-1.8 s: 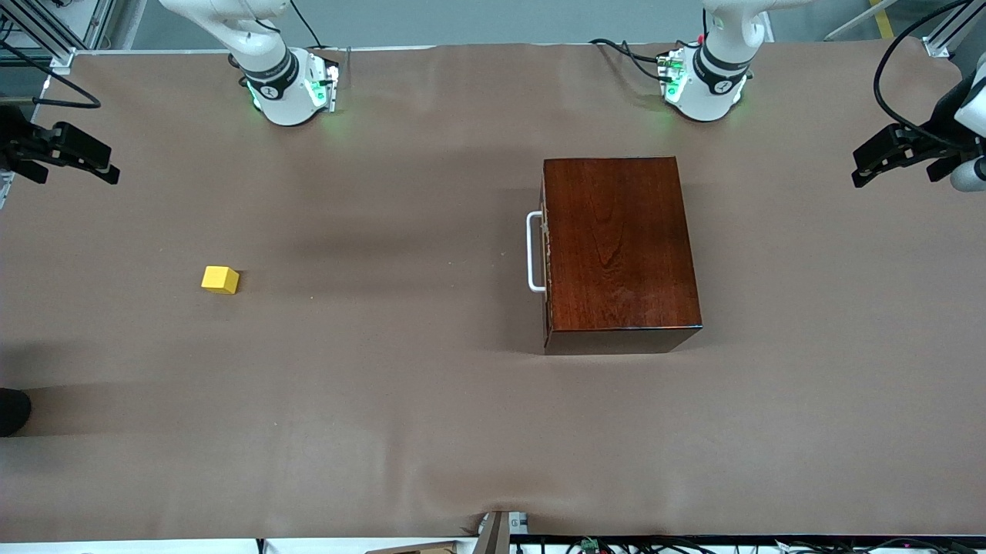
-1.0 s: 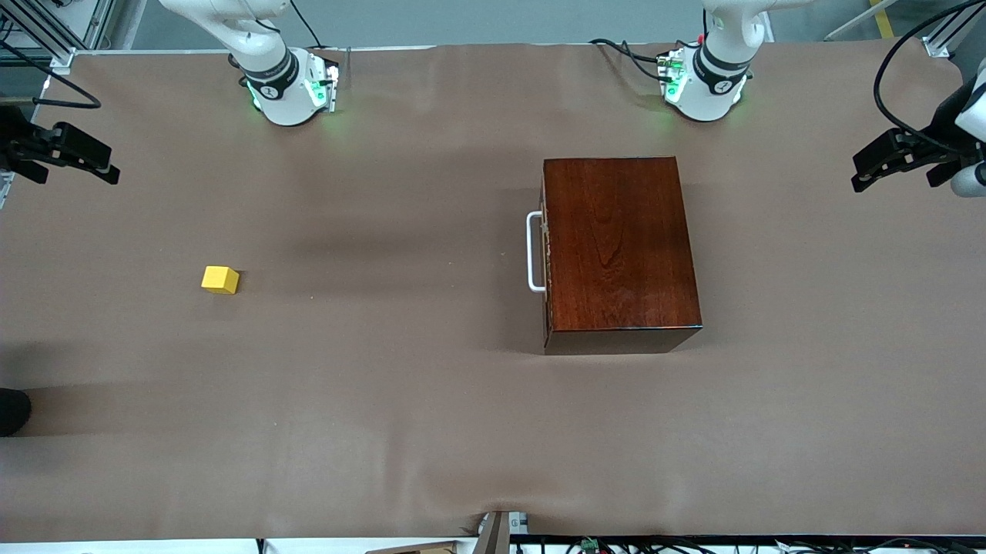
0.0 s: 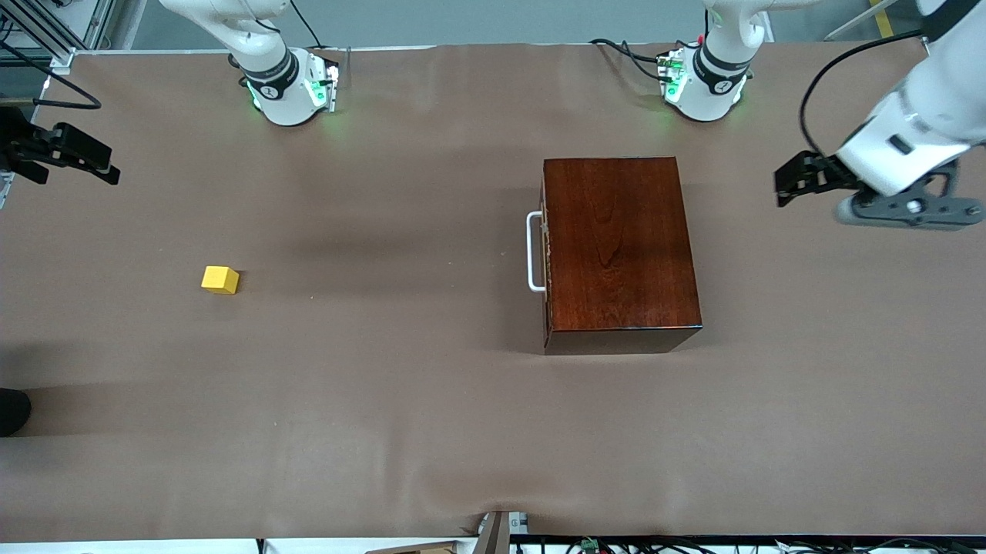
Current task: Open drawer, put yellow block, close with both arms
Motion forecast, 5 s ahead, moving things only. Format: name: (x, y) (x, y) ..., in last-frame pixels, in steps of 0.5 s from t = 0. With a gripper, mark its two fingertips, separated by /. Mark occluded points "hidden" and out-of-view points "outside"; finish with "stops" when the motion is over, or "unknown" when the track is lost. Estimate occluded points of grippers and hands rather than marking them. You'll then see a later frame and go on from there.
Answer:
wooden drawer with white handle: (604, 254) (604, 254) (604, 254) (604, 254) (604, 254) (604, 254) (603, 254) (603, 254) (591, 254) (570, 254) (551, 254)
robot's left gripper: (783, 201)/(850, 205) (702, 220)/(766, 227) (596, 240)/(654, 247) (524, 252)/(577, 252) (479, 251)/(526, 243) (476, 248)/(519, 242) (491, 253)/(532, 246) (492, 258)/(531, 250) (478, 263)/(519, 252) (454, 263)/(495, 251) (437, 263)/(478, 249)

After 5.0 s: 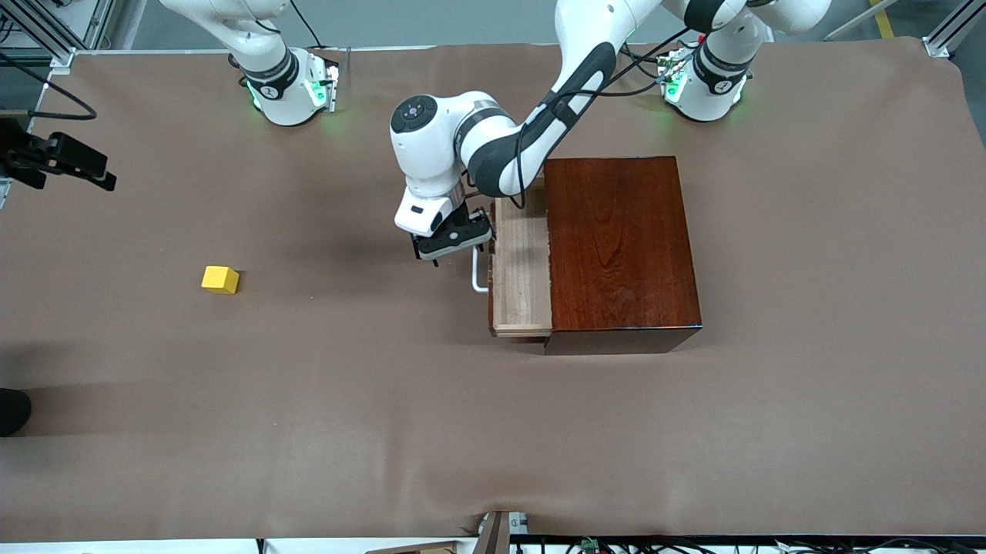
robot's left gripper: (436, 263)/(477, 249) (415, 257)/(457, 244) (414, 256)/(456, 242) (477, 245)/(531, 228) (589, 237)/(648, 214) (722, 228)/(787, 207) (821, 223)/(888, 207) (863, 226)/(930, 211) (867, 221)/(935, 207) (838, 207)/(905, 200) (838, 204)/(905, 198)
robot's right gripper: (46, 183)/(111, 184) (48, 194)/(111, 197) (59, 214)/(120, 216) (80, 247)/(136, 251) (96, 271)/(148, 276) (117, 290)/(164, 296) (140, 292)/(183, 299) (156, 293)/(197, 298) (172, 293)/(211, 297) (181, 288)/(219, 291) (187, 288)/(223, 289)

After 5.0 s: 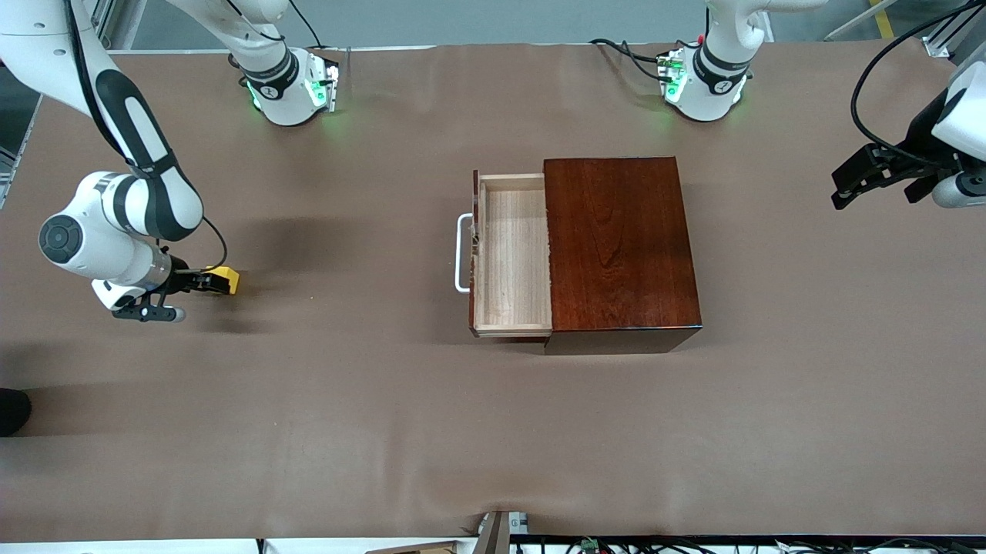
yellow block: (220, 280) (219, 279) (217, 279) (223, 275) (237, 269) (269, 259) (317, 245) (371, 227) (428, 209) (481, 213) (501, 221)
robot's right gripper: (187, 287)/(224, 289) (188, 284)/(220, 286) (197, 282)/(219, 283) (201, 276)/(222, 279) (215, 273)/(237, 276) (248, 263)/(270, 272) (292, 247)/(314, 261) (353, 227)/(371, 246) (410, 202)/(425, 225) (465, 204)/(473, 230) (488, 210)/(494, 235)

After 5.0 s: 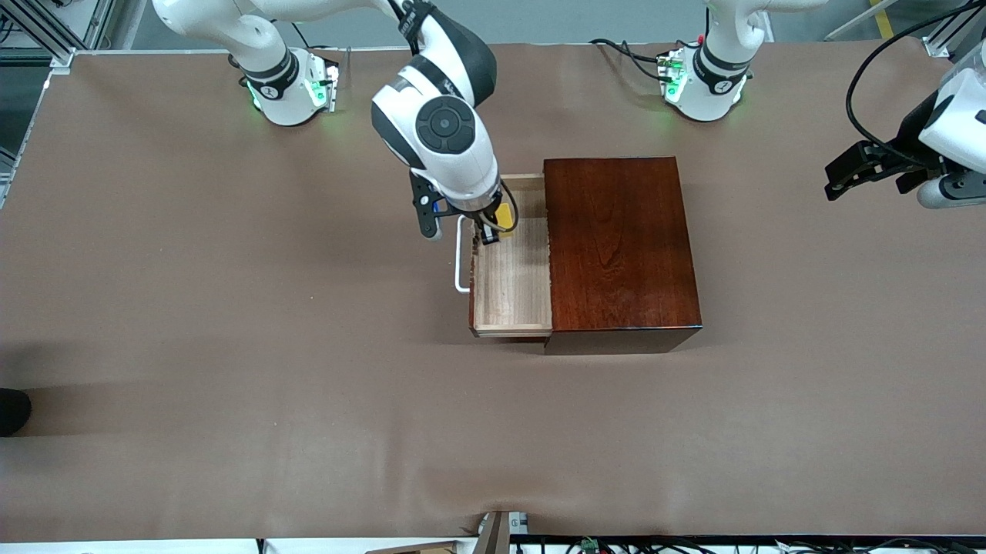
yellow block: (501, 220) (510, 230) (513, 235) (513, 235) (512, 238) (512, 239) hidden hidden (512, 239) stops
robot's left gripper: (831, 195)/(896, 188) (829, 195)/(895, 188) (825, 195)/(890, 189) (795, 194)/(861, 190) (730, 203)/(793, 202) (621, 220)/(679, 216) (533, 251)/(583, 237) (467, 265)/(510, 243) (415, 267)/(453, 243) (401, 274)/(433, 250) (413, 279)/(437, 250)
robot's right gripper: (487, 209)/(493, 235) (496, 221)/(501, 245) (501, 229)/(507, 253) (498, 223)/(507, 260) (492, 226)/(502, 270) (443, 244)/(457, 291) (378, 240)/(399, 289) (298, 232)/(329, 277) (223, 211)/(263, 249) (152, 191)/(203, 215) (89, 190)/(151, 193)

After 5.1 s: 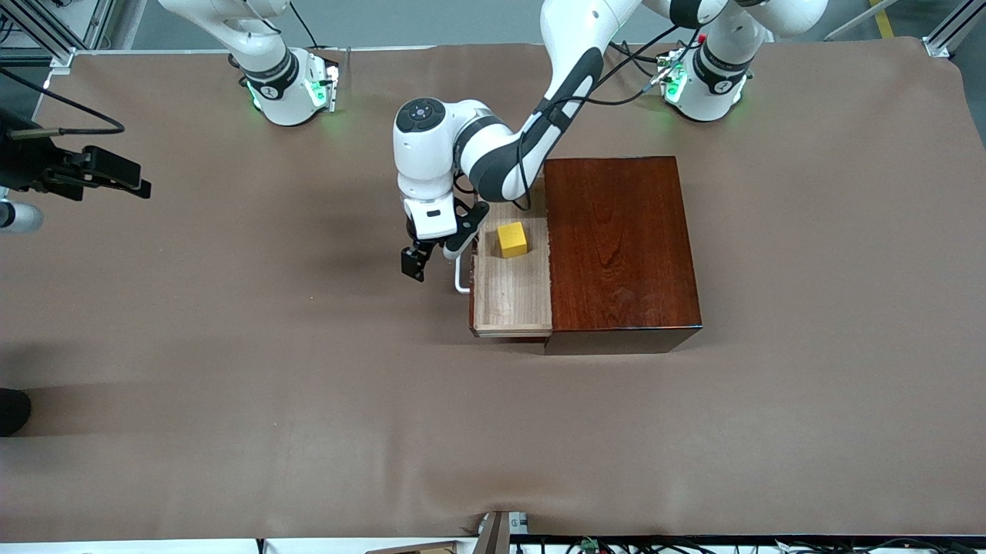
yellow block: (512, 239) (512, 239) (524, 239) (534, 239) (539, 235) hidden hidden hidden hidden hidden hidden
wooden drawer with white handle: (533, 254) (533, 254) (546, 254) (556, 254) (561, 251) (596, 254) stops
robot's left gripper: (418, 279)/(441, 249) (428, 277)/(450, 246) (440, 280)/(462, 247) (454, 279)/(474, 244) (461, 276)/(480, 241) (500, 278)/(514, 239) (511, 279)/(523, 240) (503, 277)/(523, 238) (511, 277)/(541, 239) (604, 293)/(648, 257) (699, 246)/(758, 225)
robot's right gripper: (85, 193)/(148, 191) (103, 178)/(165, 166) (95, 176)/(159, 162) (91, 176)/(156, 162) (88, 175)/(153, 162) stops

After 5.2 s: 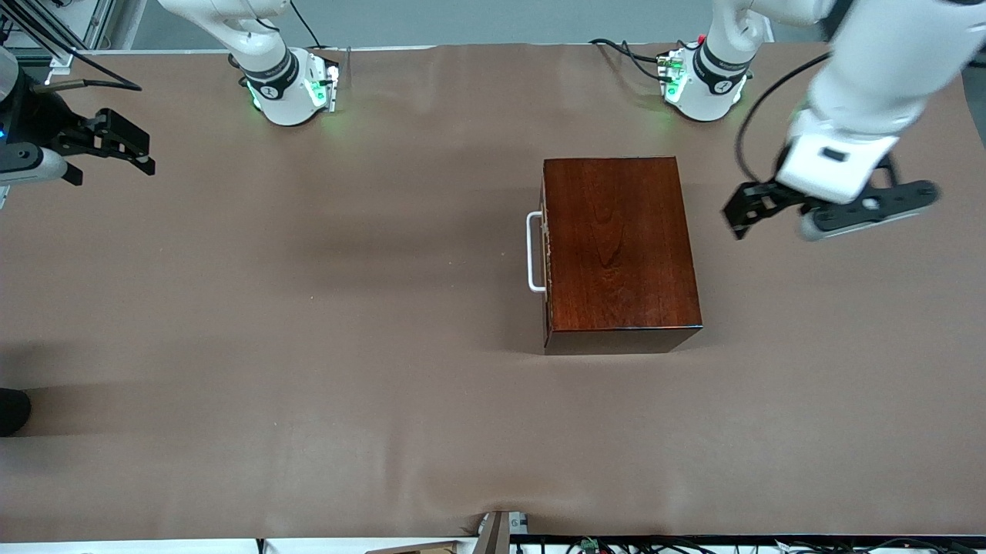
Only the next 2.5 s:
robot's left gripper: (738, 235)/(801, 218) (846, 229)/(917, 223) (850, 214)/(923, 210) (839, 204)/(911, 202) (842, 186)/(913, 184) (832, 175)/(902, 176)

